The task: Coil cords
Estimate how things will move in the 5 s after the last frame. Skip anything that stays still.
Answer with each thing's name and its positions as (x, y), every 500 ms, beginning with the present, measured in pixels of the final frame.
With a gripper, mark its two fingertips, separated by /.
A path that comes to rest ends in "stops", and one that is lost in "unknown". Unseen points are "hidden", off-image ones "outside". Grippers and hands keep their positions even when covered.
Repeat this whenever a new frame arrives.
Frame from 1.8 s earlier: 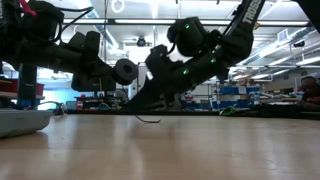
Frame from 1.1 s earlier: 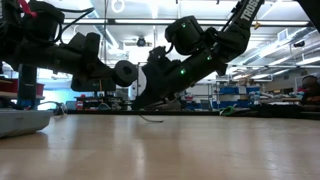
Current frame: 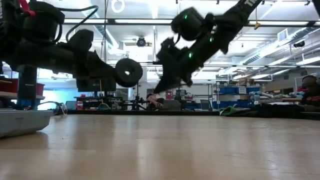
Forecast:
spool of black cord: (128, 72) (133, 72) (137, 72) (142, 72) (134, 69) (125, 70) (125, 70) (125, 70) (127, 65) (127, 65) (124, 77)
robot's left gripper: (120, 73)/(120, 73) (128, 85)/(128, 85) (134, 77)/(134, 77) (134, 70)/(134, 70) (125, 69)/(125, 69) (118, 70)/(118, 70) (119, 70)/(119, 70) (119, 70)/(119, 70) (120, 64)/(120, 64) (120, 63)/(120, 63) (116, 82)/(116, 82)
robot's right gripper: (155, 94)/(155, 94) (145, 69)/(145, 69) (131, 63)/(131, 63) (132, 69)/(133, 69) (147, 93)/(148, 93) (124, 74)/(125, 76) (112, 60)/(117, 64) (103, 59)/(109, 63) (108, 77)/(109, 77) (131, 93)/(131, 93) (145, 91)/(145, 91)

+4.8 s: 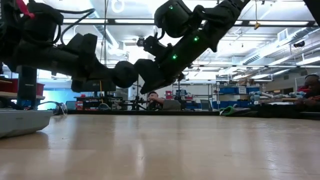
spool of black cord: (125, 75) (122, 80) (121, 81) (120, 82) (119, 82) (119, 83) (126, 91) (157, 107) (191, 114) stops
robot's left gripper: (117, 75)/(117, 75) (115, 87)/(115, 87) (114, 90)/(114, 90) (113, 92)/(113, 92) (113, 92)/(113, 92) (113, 92)/(113, 92) (116, 93)/(116, 93) (131, 100)/(134, 98) (118, 111)/(122, 110) (116, 94)/(118, 92) (111, 83)/(112, 82)
robot's right gripper: (144, 93)/(144, 93) (145, 88)/(145, 88) (141, 82)/(143, 82) (142, 66)/(144, 65) (156, 76)/(158, 75) (155, 76)/(157, 77) (154, 75)/(155, 76) (154, 75)/(156, 76) (157, 80)/(159, 80) (191, 66)/(192, 66) (209, 80)/(210, 81)

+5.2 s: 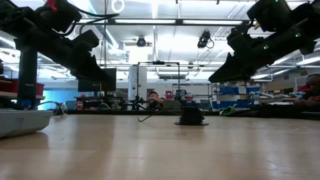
robot's left gripper: (112, 83)/(112, 82) (112, 82)/(112, 81) (110, 96)/(110, 96) (120, 101)/(121, 102) (127, 92)/(127, 92) (131, 84)/(132, 83) (135, 75)/(136, 73) (136, 75)/(136, 71) stops
robot's right gripper: (209, 80)/(210, 81) (212, 85)/(213, 86) (223, 98)/(223, 99) (233, 108)/(233, 108) (233, 117)/(234, 117) (231, 119)/(233, 120) (231, 119)/(232, 120) (230, 119)/(232, 119) (228, 117)/(229, 118) (217, 105)/(219, 107) (214, 101)/(215, 103)

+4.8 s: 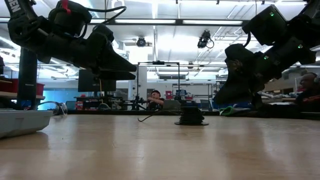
spool of black cord: (191, 116) (191, 116) (191, 116) (191, 116) (187, 116) (184, 115) stops
robot's left gripper: (135, 77)/(136, 69) (135, 77)/(137, 70) (135, 77)/(137, 70) (135, 77)/(137, 70) (134, 77)/(137, 70) (134, 77)/(137, 70) (134, 76)/(137, 70) (134, 78)/(137, 69) (133, 88)/(136, 79) (144, 81)/(148, 72) (164, 95)/(166, 83)
robot's right gripper: (214, 101)/(216, 103) (212, 97)/(213, 98) (210, 84)/(210, 84) (208, 74)/(208, 74) (203, 125)/(203, 125) (206, 109)/(206, 109) (208, 111)/(208, 111) (215, 110)/(215, 110) (207, 107)/(207, 107) (204, 105)/(204, 105) (202, 103)/(202, 103)

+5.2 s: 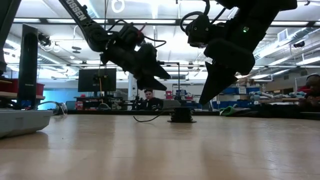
spool of black cord: (182, 115) (182, 115) (182, 115) (181, 115) (176, 114) (170, 114) stops
robot's left gripper: (167, 89)/(170, 78) (169, 91)/(173, 83) (173, 101)/(176, 95) (173, 105)/(178, 103) (164, 110)/(170, 108) (150, 97)/(157, 97) (145, 100)/(150, 99) (158, 91)/(162, 86) (165, 103)/(170, 100) stops
robot's right gripper: (202, 103)/(202, 103) (214, 122)/(214, 122) (203, 117)/(203, 117) (203, 117)/(203, 117) (203, 117)/(203, 117) (204, 117)/(204, 117) (206, 118)/(206, 118) (186, 103)/(186, 103) (181, 100)/(181, 100) (163, 89)/(163, 89) (138, 104)/(138, 104)

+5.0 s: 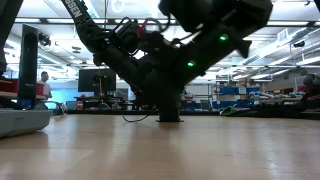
spool of black cord: (170, 114) (168, 114) (166, 114) (166, 114) (166, 114) (166, 114) (166, 114) (166, 114) (162, 115) (158, 115) (154, 114)
robot's left gripper: (165, 104)/(170, 102) (161, 107)/(166, 106) (161, 108)/(165, 107) (160, 108)/(166, 107) (160, 109)/(165, 107) (160, 109)/(165, 107) (161, 108)/(166, 107) (161, 109)/(166, 107) (158, 110)/(163, 108) (156, 110)/(161, 108) (152, 110)/(156, 109)
robot's right gripper: (138, 104)/(138, 104) (147, 120)/(147, 120) (206, 122)/(206, 122) (210, 88)/(210, 88) (208, 107)/(208, 107) (195, 104)/(196, 104) (184, 114)/(185, 111) (195, 119)/(195, 119) (220, 119)/(220, 119) (276, 119)/(276, 119) outside

